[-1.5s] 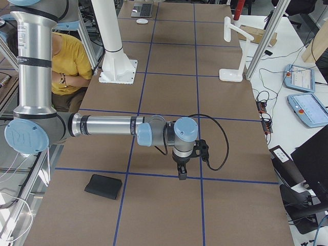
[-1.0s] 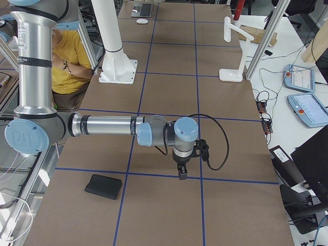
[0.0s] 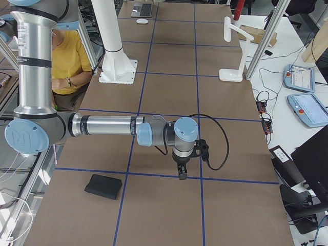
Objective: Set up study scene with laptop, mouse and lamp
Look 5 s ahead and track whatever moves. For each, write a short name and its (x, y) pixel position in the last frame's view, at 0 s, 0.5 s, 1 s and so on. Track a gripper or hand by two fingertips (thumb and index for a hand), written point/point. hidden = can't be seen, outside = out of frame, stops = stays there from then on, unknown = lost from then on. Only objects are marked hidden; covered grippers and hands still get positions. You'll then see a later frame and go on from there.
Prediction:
open grey laptop: (144, 9) (144, 9) (144, 9) (144, 9) (144, 9) (144, 9) (145, 9) (150, 8) (160, 8) (174, 9) (184, 14)
hand on the right: (52, 80)/(49, 85) (54, 90)/(52, 94) (56, 100)/(55, 104) (57, 108)/(58, 112) (58, 108)/(59, 113) (59, 108)/(61, 113) stops

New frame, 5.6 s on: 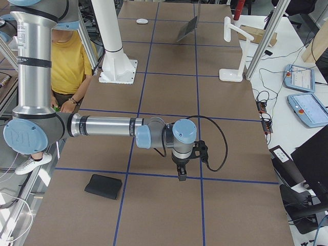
open grey laptop: (191, 25) (189, 34) (188, 42) (187, 50) (187, 53) (189, 56) (191, 57) (193, 58) stops
green-handled stick tool: (56, 111) (57, 110) (57, 109) (58, 107) (63, 105) (61, 106) stops
hand on the left: (58, 106)/(55, 109) (58, 104)/(56, 109) (58, 103)/(56, 108) (59, 102)/(57, 108) (60, 100)/(61, 107) outside outside outside (59, 101)/(56, 108) stops
hand on the right: (61, 109)/(63, 113) (60, 104)/(62, 109) (60, 99)/(61, 104) (61, 96)/(62, 102) (66, 104)/(67, 109) (64, 106)/(65, 111) (63, 107)/(64, 112) (64, 106)/(64, 112) (64, 106)/(64, 111) (65, 106)/(65, 112) (67, 107)/(66, 112)
robot's left gripper: outside (194, 16)/(195, 16) (194, 26)/(195, 26) (199, 32)/(199, 32) (199, 38)/(200, 38) (202, 42)/(202, 42) (203, 43)/(204, 43) (204, 44)/(205, 44) (204, 44)/(208, 44) (201, 41)/(213, 41) (194, 31)/(206, 31)

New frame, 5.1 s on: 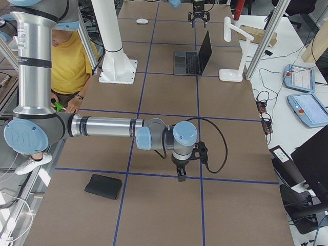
hand on the left: (58, 100)/(55, 106) (57, 81)/(54, 84) (56, 63)/(54, 62) (56, 48)/(54, 44) (57, 48)/(55, 45) (58, 50)/(55, 47) (56, 62)/(57, 63) (56, 77)/(58, 81) (57, 95)/(57, 100) (58, 103)/(56, 109) (58, 103)/(56, 109)
robot's left gripper: (193, 29)/(204, 29) (187, 17)/(195, 19) (184, 6)/(188, 10) outside/(184, 2) outside stops
robot's right gripper: (177, 160)/(180, 178) (179, 159)/(183, 176) (180, 156)/(184, 173) (178, 157)/(182, 175) (174, 170)/(181, 188) (181, 182)/(186, 203) (179, 189)/(173, 210) (186, 183)/(169, 197) (180, 178)/(162, 187) (163, 175)/(145, 178) (138, 177)/(120, 177)

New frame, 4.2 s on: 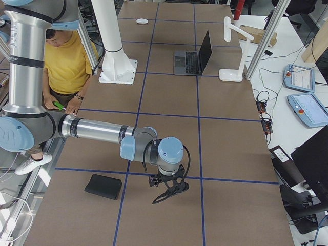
hand on the right: (66, 108)/(66, 113) (66, 104)/(67, 109) (66, 100)/(68, 104) (67, 96)/(69, 100) (68, 99)/(71, 103) (69, 103)/(73, 106) (71, 107)/(75, 110) outside outside (82, 97)/(82, 102) (82, 97)/(82, 101)
robot's right gripper: (175, 178)/(157, 185) (153, 174)/(134, 175) (130, 181)/(112, 180) (120, 189)/(103, 187) (120, 191)/(104, 188) (123, 189)/(109, 186) (119, 194)/(105, 191) (118, 196)/(102, 192) (116, 197)/(101, 193) (113, 198)/(99, 195) (112, 198)/(99, 195)

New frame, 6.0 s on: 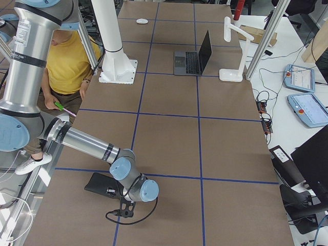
black mouse pad: (102, 185) (118, 176) (134, 168) (149, 154) (165, 135) (181, 116) (183, 107) (184, 99) (182, 92) stops
hand on the right: (81, 94)/(83, 99) outside outside outside outside (65, 107)/(65, 112) stops
robot's right gripper: (110, 193)/(109, 193) (116, 188)/(116, 188) (134, 175)/(134, 175) (162, 155)/(162, 155) (179, 132)/(179, 132) (188, 110)/(188, 110) (190, 97)/(190, 97) (188, 87)/(188, 87) (182, 77)/(182, 77) (180, 79)/(180, 79) (187, 84)/(187, 84)

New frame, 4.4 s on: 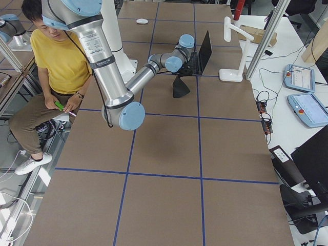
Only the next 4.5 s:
black mouse pad: (180, 88) (181, 90) (183, 90) (188, 88) (190, 87) stops
robot's right gripper: (179, 77)/(179, 77) (185, 83)/(185, 83) (192, 84)/(192, 84) (195, 80)/(195, 80) (196, 80)/(196, 80) (198, 80)/(197, 80) (204, 79)/(195, 80) (208, 79)/(197, 84) (209, 90)/(203, 99) (210, 111)/(208, 124)

